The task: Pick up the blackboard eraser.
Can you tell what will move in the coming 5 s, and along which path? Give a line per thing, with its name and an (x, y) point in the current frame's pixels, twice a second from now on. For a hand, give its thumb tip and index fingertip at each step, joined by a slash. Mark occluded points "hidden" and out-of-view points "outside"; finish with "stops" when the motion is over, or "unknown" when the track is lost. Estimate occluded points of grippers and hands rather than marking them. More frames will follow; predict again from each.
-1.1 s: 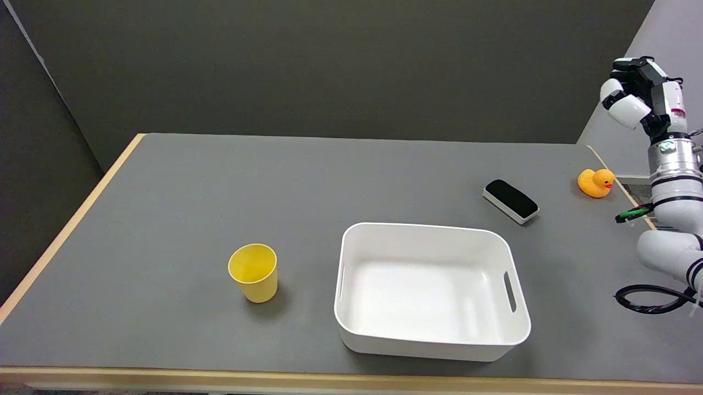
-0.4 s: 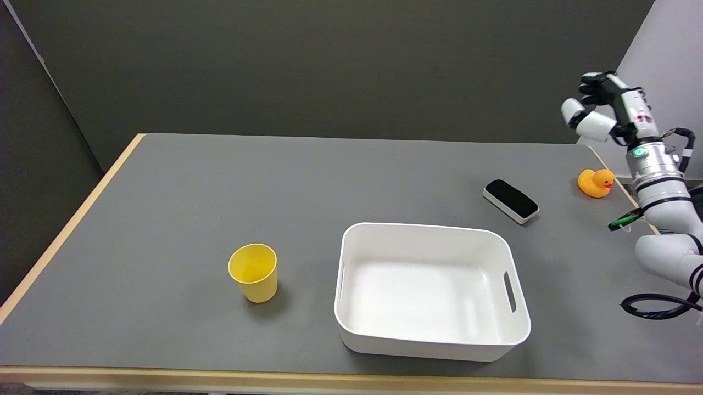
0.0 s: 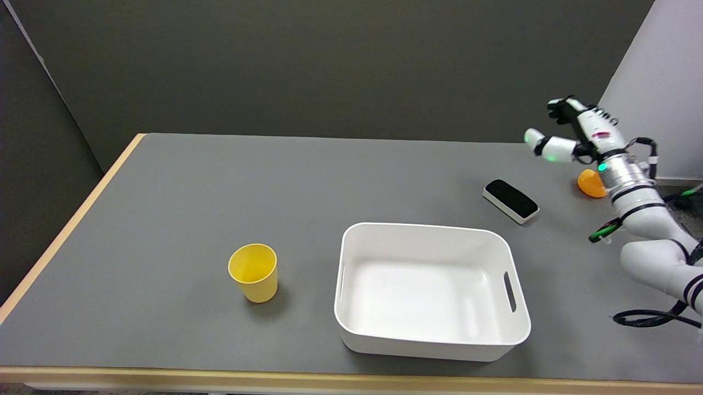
white five-fingered robot hand: (528, 134)/(549, 109) (503, 169)/(526, 139) (492, 192)/(520, 160) (490, 200)/(515, 169) (488, 208)/(510, 178) (492, 213)/(509, 186) (499, 211)/(508, 190) (503, 198)/(507, 182) (506, 184)/(505, 173) (499, 191)/(507, 174) (491, 198)/(509, 174)

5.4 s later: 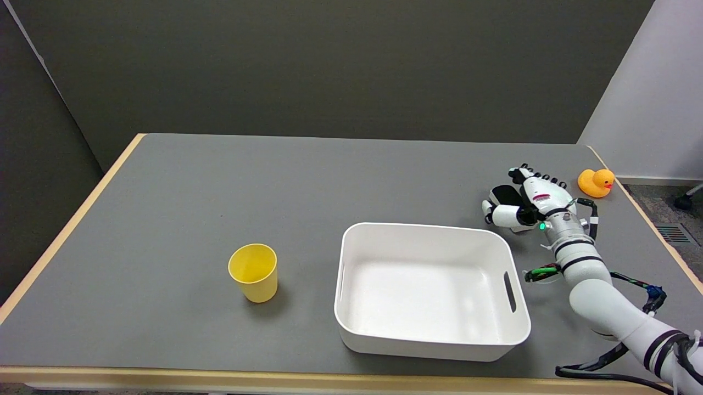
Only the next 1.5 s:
robot's hand: (520, 198) (519, 199) (517, 203) (513, 185)

